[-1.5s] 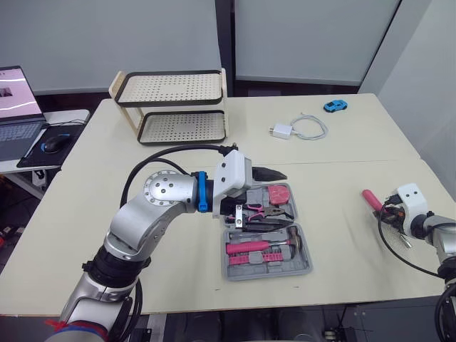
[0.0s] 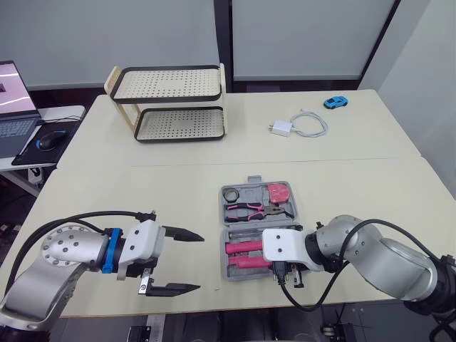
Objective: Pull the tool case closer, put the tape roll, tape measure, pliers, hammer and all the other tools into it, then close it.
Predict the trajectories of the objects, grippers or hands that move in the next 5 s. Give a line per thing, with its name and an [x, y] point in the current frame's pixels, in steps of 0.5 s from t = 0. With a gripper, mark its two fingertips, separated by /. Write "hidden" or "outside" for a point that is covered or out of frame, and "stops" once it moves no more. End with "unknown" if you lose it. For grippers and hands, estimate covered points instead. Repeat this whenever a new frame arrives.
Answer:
pink-handled screwdriver: [275, 261] [269, 262] [263, 264] [254, 264] [267, 261] [270, 261] [269, 261] stops
grey plastic tool case: [264, 231] [260, 231] [257, 231] [250, 232] [257, 232] stops
left gripper: [204, 240]/[200, 286] [203, 243]/[199, 290] [203, 246]/[198, 293] [202, 248]/[197, 296] stops
right gripper: [271, 258]/[271, 264] [265, 260]/[265, 266] [259, 261]/[259, 268] [249, 261]/[250, 268] [261, 256]/[263, 266] stops

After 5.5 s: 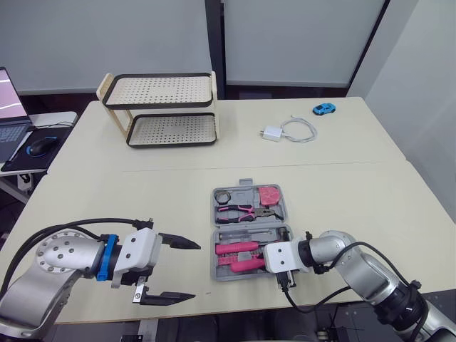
pink-handled screwdriver: [266, 262] [265, 262] [261, 264] [259, 265] [253, 263] [254, 261] [253, 265] stops
right gripper: [260, 259]/[261, 266] [260, 259]/[261, 266] [256, 261]/[257, 267] [254, 262]/[255, 269] [249, 260]/[249, 266] [249, 259]/[250, 266] [249, 262]/[249, 269] stops

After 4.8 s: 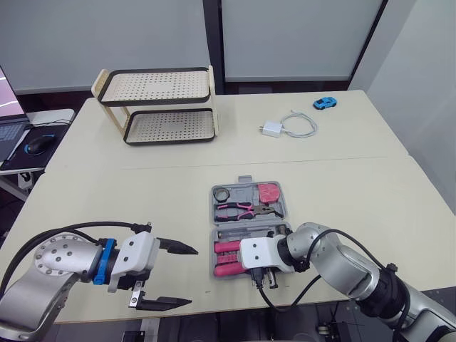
right gripper: [247, 264]/[247, 270] [246, 264]/[247, 270] [246, 263]/[247, 270] [245, 257]/[246, 276] [245, 255]/[245, 279] [247, 261]/[247, 273] [249, 265]/[249, 269] [250, 266]/[250, 268] [249, 265]/[249, 268] [249, 263]/[249, 266] [256, 258]/[256, 261]

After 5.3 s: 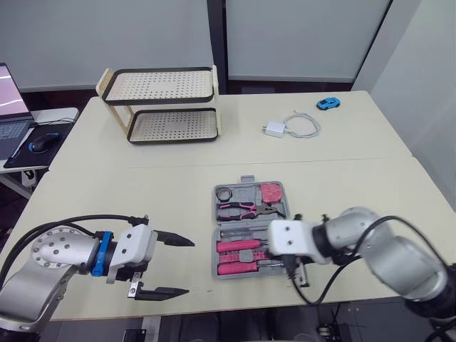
pink-handled screwdriver: [253, 267] [253, 267] [253, 267] [253, 267] [253, 267] [254, 267] [256, 266] [256, 267] [255, 278] [258, 294] [260, 299]
grey plastic tool case: [254, 230] [254, 230] [254, 230] [254, 230] [254, 230] [255, 230] [256, 229] [257, 231] [257, 239] [259, 251] [261, 255]
left gripper: [195, 245]/[190, 291] [182, 235]/[182, 264] [175, 232]/[175, 234] [197, 229]/[197, 232] [214, 226]/[214, 229] [220, 224]/[219, 226] [222, 224]/[221, 226] [223, 224]/[221, 226] [222, 231]/[221, 234] [222, 244]/[221, 246] [223, 249]/[222, 251]
right gripper: [264, 252]/[264, 256] [302, 221]/[304, 248] [319, 209]/[318, 230] [304, 216]/[304, 219] [290, 217]/[290, 220] [286, 218]/[286, 220] [286, 218]/[286, 221] [287, 219]/[287, 222] [288, 227]/[288, 230] [291, 239]/[291, 242] [292, 242]/[292, 245]

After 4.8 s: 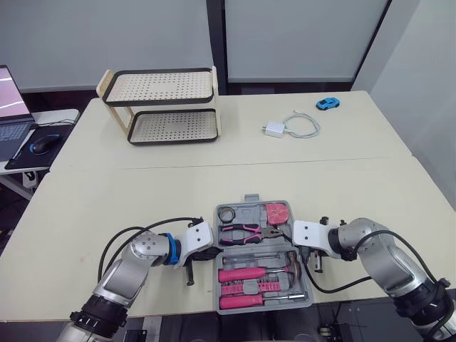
left gripper: [223, 249]/[222, 252] [223, 248]/[222, 250] [224, 246]/[222, 248] [219, 242]/[218, 246] [196, 232]/[199, 244] [172, 222]/[179, 241] [198, 243]/[203, 258] [236, 272]/[237, 279] [253, 284]/[253, 287] stops
right gripper: [292, 243]/[292, 246] [292, 242]/[292, 245] [291, 240]/[291, 243] [296, 237]/[295, 242] [322, 224]/[317, 238] [348, 211]/[339, 234] [334, 209]/[328, 226] [310, 209]/[310, 216] [294, 210]/[295, 212] [282, 206]/[287, 212] [274, 200]/[283, 210]

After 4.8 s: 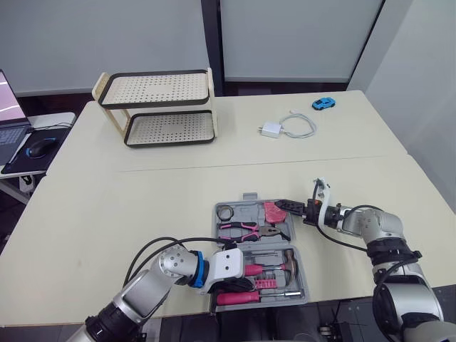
grey plastic tool case: [257, 254] [256, 253] [254, 253] [254, 254] [251, 258] [259, 274] [259, 279] [259, 279] [261, 276] stops
left gripper: [254, 284]/[254, 288] [254, 285]/[254, 288] [253, 285]/[253, 289] [253, 286]/[253, 289] [226, 288]/[226, 291] [177, 297]/[177, 301] [187, 284]/[187, 286] [210, 281]/[210, 284] [213, 271]/[213, 275] [203, 263]/[203, 266] [143, 216]/[158, 235]
right gripper: [274, 203]/[284, 212] [274, 196]/[283, 207] [274, 190]/[283, 203] [276, 186]/[284, 201] [277, 191]/[284, 204] [289, 235]/[293, 243] [317, 252]/[314, 271] [307, 276]/[307, 279] [308, 273]/[308, 276] [316, 268]/[316, 271] [358, 215]/[347, 240]

